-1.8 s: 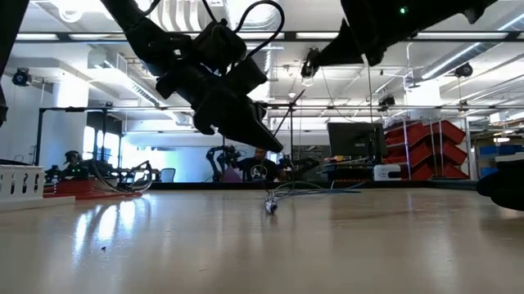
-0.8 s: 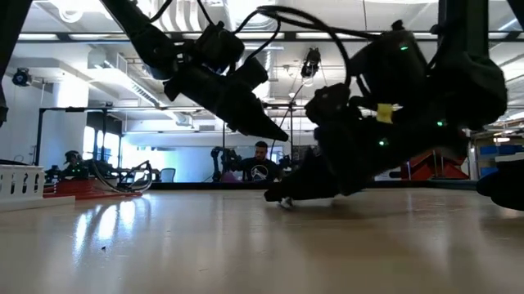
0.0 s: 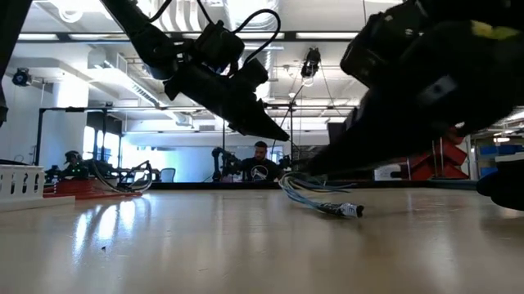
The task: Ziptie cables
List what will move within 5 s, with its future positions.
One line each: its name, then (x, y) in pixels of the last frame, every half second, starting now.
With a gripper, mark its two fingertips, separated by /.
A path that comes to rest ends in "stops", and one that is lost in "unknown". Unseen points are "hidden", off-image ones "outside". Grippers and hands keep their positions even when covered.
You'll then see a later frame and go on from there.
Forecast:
blue multi-wire cable bundle: (315, 197) (313, 197) (318, 200) (323, 203) (332, 206) (354, 211) (354, 211) (354, 211) (354, 211) (353, 210) (350, 209)
black zip tie: (281, 127) (281, 127) (280, 128) (278, 130) (277, 133) (277, 133) (276, 134) (275, 135) (273, 136) (273, 132) (277, 121)
left gripper: (287, 140)/(289, 136) (287, 140)/(289, 136) (286, 142)/(288, 138) (284, 144)/(287, 140) (282, 149)/(283, 145) (282, 148)/(283, 145) (281, 149)/(283, 146) (280, 150)/(282, 147) (279, 151)/(282, 148) (280, 149)/(283, 145) (275, 155)/(277, 151)
right gripper: (304, 174)/(300, 169) (296, 207)/(291, 200) (290, 200)/(286, 195) (284, 194)/(281, 190) (287, 201)/(283, 197) (292, 204)/(288, 199) (284, 181)/(281, 177) (277, 158)/(275, 154) (269, 136)/(268, 131) (272, 129)/(271, 125) (278, 111)/(276, 107)

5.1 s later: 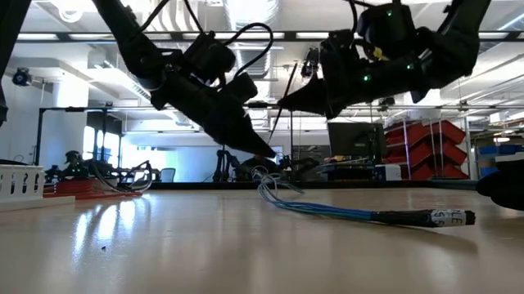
black zip tie: (278, 118) (285, 100) (264, 124) (251, 134) (253, 121) (250, 124) (254, 118) (255, 120) (252, 124) (247, 123) (248, 119)
left gripper: (273, 157)/(275, 154) (265, 174)/(267, 171) (254, 175)/(257, 172) (261, 167)/(263, 163) (260, 167)/(261, 164) (260, 168)/(261, 165) (260, 164)/(262, 161) (255, 171)/(257, 168) (254, 172)/(257, 169) (255, 171)/(257, 168) (256, 167)/(259, 164)
right gripper: (279, 105)/(278, 102) (301, 67)/(300, 64) (306, 77)/(304, 73) (273, 157)/(271, 152) (246, 145)/(244, 141) (245, 150)/(243, 147) (247, 139)/(245, 135) (246, 136)/(244, 132) (246, 149)/(244, 145) (243, 154)/(241, 149) (241, 147)/(239, 143)

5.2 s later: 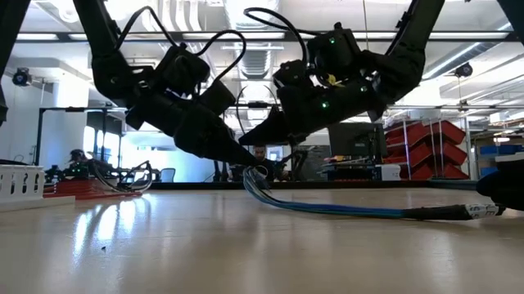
blue multi-wire cable bundle: (355, 205) (376, 210) (379, 210) (361, 208) (348, 206) (336, 205) (327, 206) (327, 207) (323, 213) (323, 214) (309, 214)
black zip tie: (249, 117) (258, 127) (262, 131) (264, 144) (296, 156) (315, 171) (315, 169) (308, 149) (317, 137) (329, 143) (331, 140)
left gripper: (257, 165)/(260, 162) (265, 189)/(268, 186) (267, 193)/(270, 189) (259, 186)/(261, 181) (253, 180)/(257, 175) (250, 152)/(257, 145) (278, 141)/(284, 132) (312, 193)/(303, 189) (324, 196)/(324, 192) stops
right gripper: (241, 144)/(238, 140) (248, 142)/(246, 138) (262, 129)/(260, 125) (302, 130)/(300, 126) (340, 146)/(337, 142) (379, 169)/(374, 164) (363, 156)/(358, 150) (328, 126)/(324, 120) (350, 111)/(344, 106) (396, 167)/(385, 162) (377, 110)/(373, 106)

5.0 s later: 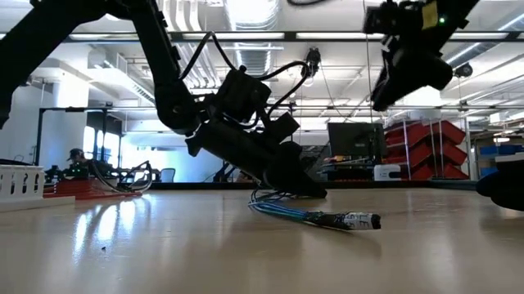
black zip tie: (331, 140) (338, 143) (340, 144) (330, 139) (324, 131) (330, 144) (338, 164) (341, 177) (345, 177) (346, 175) (346, 171)
right gripper: (377, 110)/(373, 106) (383, 137)/(377, 132) (387, 137)/(382, 131) (387, 141)/(373, 135) (383, 147)/(365, 132) (387, 158)/(371, 145) (395, 171)/(380, 162) (349, 135)/(348, 144) (324, 103)/(336, 144) (321, 92)/(323, 116) (321, 91)/(322, 108)

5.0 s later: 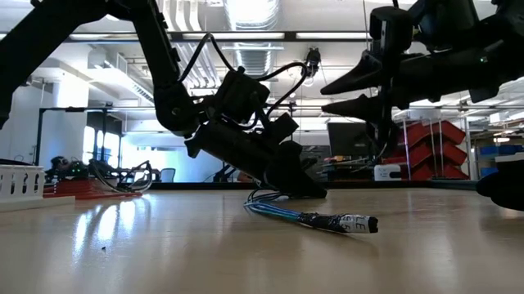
blue multi-wire cable bundle: (305, 215) (305, 215) (306, 215) (306, 214) (306, 214) (305, 214) (310, 211) (316, 206) stops
black zip tie: (346, 171) (341, 163) (347, 174) (346, 181) (346, 184) (336, 186) (324, 193) (317, 200) (325, 200) stops
left gripper: (325, 196)/(325, 192) (325, 196)/(325, 192) (319, 197)/(320, 192) (339, 170)/(342, 164) (372, 152)/(372, 145) (379, 147)/(378, 143) (364, 167)/(364, 163) (348, 197)/(350, 192) (349, 189)/(348, 186) (369, 134)/(354, 144) (368, 95)/(354, 114)
right gripper: (321, 91)/(322, 108) (322, 73)/(322, 122) (327, 94)/(326, 132) (326, 102)/(327, 135) (327, 100)/(327, 133) (323, 95)/(325, 131) (327, 93)/(329, 128) (345, 116)/(344, 132) (365, 161)/(355, 149) stops

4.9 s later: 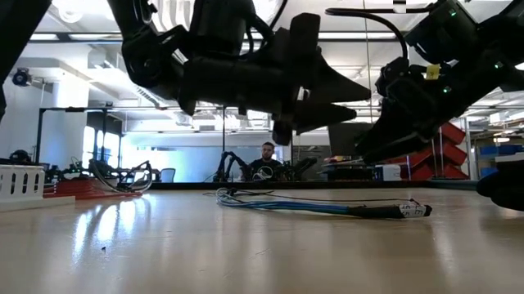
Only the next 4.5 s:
left gripper: (370, 95)/(356, 114) (359, 98)/(344, 111) (357, 100)/(345, 110) (353, 101)/(342, 112) (349, 102)/(338, 113) stops

